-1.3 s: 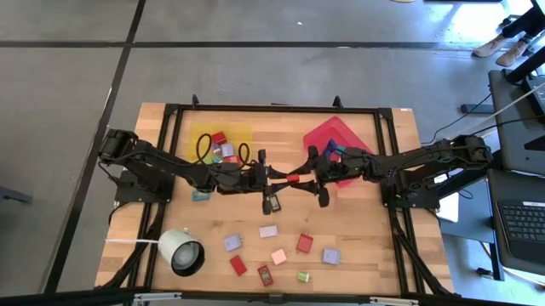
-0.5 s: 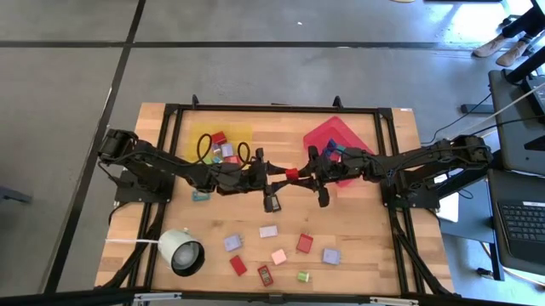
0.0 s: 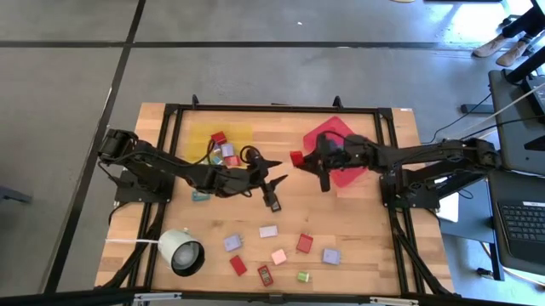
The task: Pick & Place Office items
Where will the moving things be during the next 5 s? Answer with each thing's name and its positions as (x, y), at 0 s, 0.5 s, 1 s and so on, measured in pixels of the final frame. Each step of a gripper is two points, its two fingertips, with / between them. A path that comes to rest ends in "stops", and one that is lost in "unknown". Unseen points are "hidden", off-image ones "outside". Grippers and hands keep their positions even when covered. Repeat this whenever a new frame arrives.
red charger block: (297, 158) hidden hidden hidden hidden hidden hidden (341, 154) stops
robot's left gripper: (282, 163)/(287, 174) (277, 163)/(283, 174) (277, 163)/(283, 174) (276, 166)/(282, 177) (276, 166)/(282, 177) (268, 170)/(273, 181) (230, 179)/(237, 190) (210, 182)/(212, 195) (202, 188)/(203, 201) (196, 190)/(197, 202) (196, 194)/(197, 202)
robot's right gripper: (295, 166)/(295, 163) (325, 153)/(327, 150) (341, 150)/(344, 148) (343, 159)/(345, 156) (342, 160)/(346, 156) (340, 158)/(349, 151) (333, 140)/(344, 132) (327, 138)/(337, 129) stops

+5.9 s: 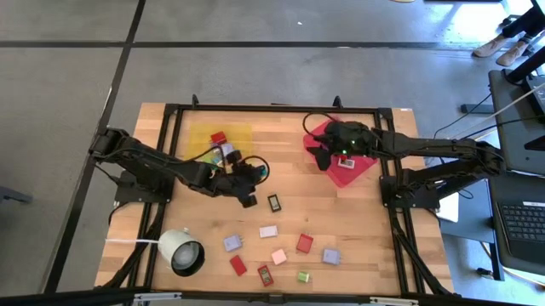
teal charger block: (261, 173) (272, 171) (277, 170) (277, 168) (277, 168) (277, 167) (280, 164) (298, 150) (316, 138) (324, 141) hidden
robot's left gripper: (258, 169)/(261, 178) (272, 165)/(275, 174) (277, 168)/(279, 177) (276, 161)/(279, 170) (276, 162)/(278, 170) (276, 159)/(277, 167) (275, 159)/(278, 171) (273, 158)/(278, 171) (277, 167)/(280, 180) (280, 176)/(282, 189) (282, 184)/(282, 198)
robot's right gripper: (306, 149)/(313, 139) (290, 169)/(292, 159) (280, 173)/(284, 165) (274, 168)/(281, 160) (276, 169)/(279, 165) (277, 167)/(279, 165) (278, 168)/(280, 165) (297, 151)/(299, 149) (316, 138)/(318, 135) (325, 143)/(327, 141) (338, 128)/(341, 126)

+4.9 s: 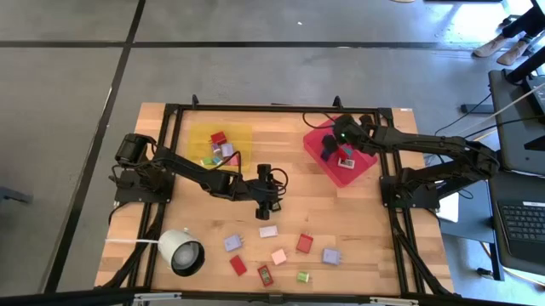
robot's left gripper: (282, 184)/(282, 198) (282, 184)/(282, 198) (282, 184)/(282, 198) (282, 184)/(282, 198) (282, 184)/(282, 198) (282, 184)/(282, 198) (282, 184)/(282, 198) (288, 187)/(288, 201) (285, 195)/(280, 208) (280, 199)/(273, 210) (279, 200)/(271, 210)
robot's right gripper: (336, 129)/(339, 127) (346, 134)/(349, 132) (346, 139)/(349, 138) (343, 136)/(346, 135) (342, 136)/(346, 135) (340, 137)/(348, 134) (330, 136)/(339, 131) (314, 148)/(321, 141) (311, 154)/(318, 145) stops

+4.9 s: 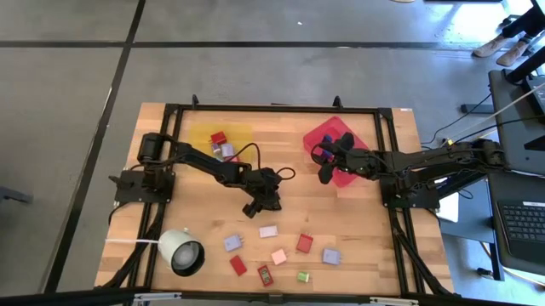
black charger block: (274, 203) (284, 199) (293, 195) (302, 191) (307, 188) (310, 185) (311, 185) (312, 185) (311, 184) (316, 170) (324, 154)
robot's left gripper: (279, 200)/(271, 210) (279, 197)/(273, 207) (282, 194)/(281, 198) (300, 192)/(300, 195) (304, 187)/(304, 191) (307, 185)/(308, 189) (308, 185)/(309, 189) (310, 185)/(311, 189) (310, 185)/(311, 191) (299, 176)/(301, 187) (296, 177)/(299, 187)
robot's right gripper: (311, 154)/(318, 146) (311, 154)/(318, 146) (310, 159)/(315, 150) (307, 176)/(309, 166) (308, 181)/(308, 170) (310, 190)/(308, 178) (311, 191)/(309, 180) (310, 188)/(310, 183) (310, 188)/(310, 184) (316, 172)/(317, 169) (328, 146)/(330, 143)

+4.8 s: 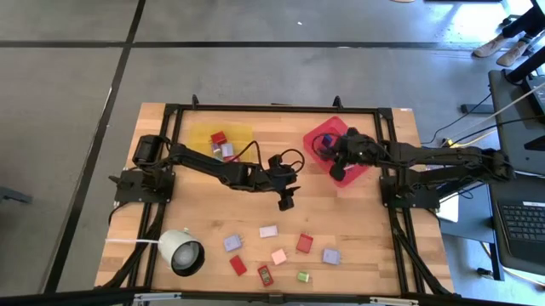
robot's left gripper: (296, 176)/(299, 187) (294, 178)/(298, 187) (290, 179)/(294, 189) (290, 179)/(294, 189) (290, 179)/(294, 189) (290, 183)/(293, 193) (280, 194)/(283, 204) (243, 225)/(247, 234) (234, 235)/(239, 245) (250, 219)/(255, 233) (267, 220)/(268, 235)
robot's right gripper: (324, 154)/(326, 150) (332, 142)/(334, 139) (340, 141)/(343, 139) (339, 144)/(342, 142) (337, 147)/(340, 144) (334, 150)/(342, 143) (329, 146)/(338, 136) (324, 158)/(331, 147) stops

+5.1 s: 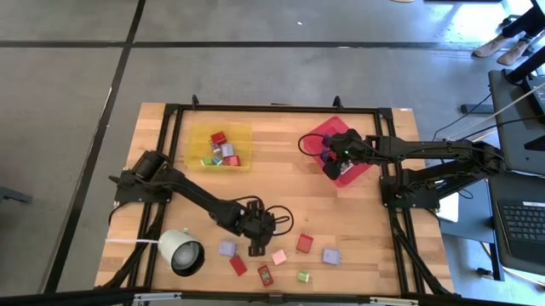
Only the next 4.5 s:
white charger block: (268, 231) hidden hidden (275, 192) (277, 172) (285, 160) (287, 157) (287, 156) (293, 154) (322, 144)
robot's left gripper: (267, 223)/(268, 237) (268, 227)/(269, 240) (267, 224)/(267, 232) (269, 181)/(272, 190) (278, 163)/(282, 172) (285, 153)/(290, 161) (285, 151)/(290, 160) (285, 151)/(290, 160) (283, 151)/(289, 163) (281, 154)/(287, 166)
robot's right gripper: (323, 159)/(330, 148) (319, 157)/(326, 146) (319, 156)/(326, 146) (311, 155)/(319, 146) (299, 160)/(301, 153) (297, 161)/(299, 154) (288, 159)/(290, 152) (288, 157)/(289, 155) (291, 156)/(292, 154) (319, 143)/(321, 141)

